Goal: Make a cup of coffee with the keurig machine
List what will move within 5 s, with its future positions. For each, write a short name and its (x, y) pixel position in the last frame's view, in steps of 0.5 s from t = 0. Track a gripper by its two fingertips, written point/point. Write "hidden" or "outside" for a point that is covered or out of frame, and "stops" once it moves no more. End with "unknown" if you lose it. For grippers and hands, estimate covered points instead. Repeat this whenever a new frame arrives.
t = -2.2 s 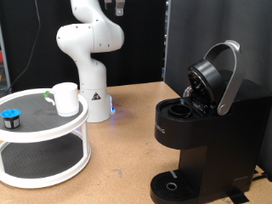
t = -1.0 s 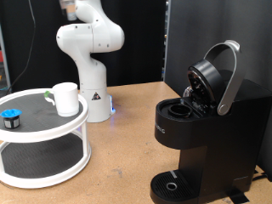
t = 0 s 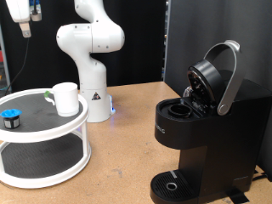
coffee pod with blue top: (11, 119) (11, 119) (11, 119) (11, 119) (11, 119) (11, 119) (11, 119) (11, 119) (11, 119) (11, 119) (12, 111)
white robot gripper: (27, 36)/(28, 31) (19, 42)/(23, 37) (6, 52)/(12, 46) (4, 60)/(9, 53) (8, 66)/(12, 59) (8, 86)/(13, 77) (9, 100)/(14, 90) (7, 111)/(14, 100) (10, 120)/(16, 108) (12, 121)/(15, 113) (13, 112)/(15, 107)

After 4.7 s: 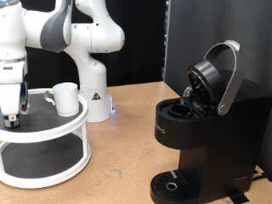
coffee pod with blue top: (11, 119) (12, 106) (13, 94) (36, 90) (61, 90) (83, 90) (105, 91) (127, 86) (142, 83) (153, 81) (164, 81)
white robot gripper: (12, 120)/(14, 114) (13, 107)/(15, 102) (13, 94)/(15, 89) (35, 89)/(37, 84) (59, 89)/(60, 83) (81, 89)/(81, 84) (102, 90)/(102, 84) (126, 85)/(123, 79) (143, 81)/(139, 77) (155, 80)/(149, 75) (167, 80)/(159, 76)

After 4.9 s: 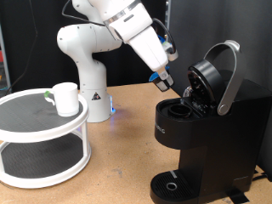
coffee pod with blue top: (162, 79) (170, 89) (176, 96) (179, 100) (177, 104) (179, 108) (179, 108) (181, 112) stops
white robot gripper: (165, 78)/(158, 74) (175, 88)/(165, 83) (183, 95)/(171, 89) (186, 99)/(173, 93) (185, 104)/(171, 96) (189, 110)/(175, 101) (190, 111)/(176, 102) (194, 117)/(174, 103) (192, 111)/(174, 101) (183, 102)/(167, 92) (175, 89)/(159, 80)

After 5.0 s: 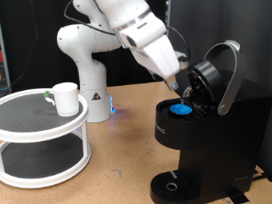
white robot gripper: (175, 89)/(159, 80) (170, 74)/(152, 65) (160, 53)/(143, 45) (172, 39)/(152, 32) (203, 32)/(180, 27) (222, 30)/(197, 25) (229, 29)/(204, 24) (238, 32)/(223, 29) (239, 36)/(231, 34) (235, 41)/(232, 40) (228, 41)/(224, 40)

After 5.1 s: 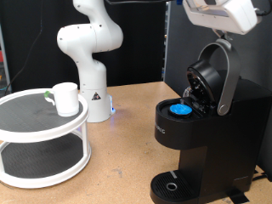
black Keurig lid with silver handle: (213, 79) (201, 82) (197, 89) (195, 94) (193, 100) (192, 103) stops
white robot gripper: (227, 41)/(223, 40) (198, 46)/(195, 45) (182, 59)/(178, 57) (173, 78)/(169, 76) (164, 97)/(160, 95) (159, 109)/(155, 107) (160, 108)/(156, 106) (159, 101)/(155, 99) (156, 84)/(153, 82) (154, 75)/(152, 73) (147, 73)/(145, 71)

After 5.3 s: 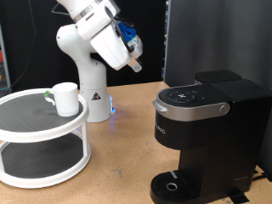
white robot gripper: (139, 71)/(139, 68) (121, 60)/(122, 57) (114, 58)/(115, 54) (104, 58)/(106, 53) (92, 54)/(94, 49) (76, 44)/(77, 40) (64, 43)/(66, 40) (45, 41)/(47, 37) (37, 43)/(39, 39) (38, 55)/(41, 51) (42, 72)/(45, 67)

